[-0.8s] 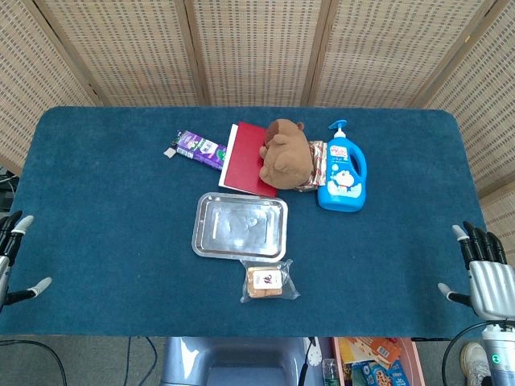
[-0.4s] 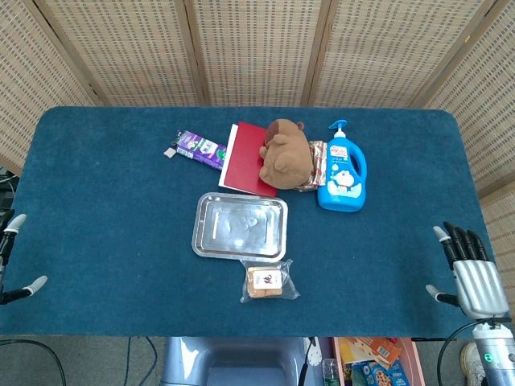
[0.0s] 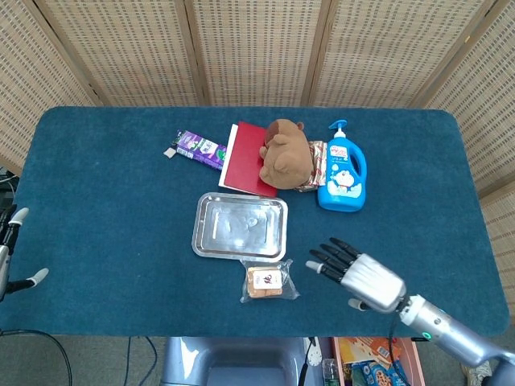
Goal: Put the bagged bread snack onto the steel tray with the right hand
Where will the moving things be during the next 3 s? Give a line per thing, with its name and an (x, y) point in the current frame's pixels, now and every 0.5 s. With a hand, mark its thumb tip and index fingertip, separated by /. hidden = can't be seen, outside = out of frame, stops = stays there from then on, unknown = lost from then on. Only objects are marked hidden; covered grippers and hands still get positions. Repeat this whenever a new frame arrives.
bagged bread snack: (268, 281) (268, 281) (267, 282) (255, 266) (236, 233) (235, 226) (235, 226)
left robot hand: (47, 270)/(27, 209) (47, 265)/(28, 206) (47, 263)/(28, 204) (48, 262)/(28, 203) (46, 260)/(25, 201) (45, 260)/(23, 201) (49, 262)/(28, 202)
right robot hand: (350, 302)/(307, 263) (274, 297)/(252, 282) (259, 295)/(243, 285) (247, 274)/(233, 264) (225, 238)/(212, 223) (243, 222)/(222, 192) (333, 227)/(314, 182)

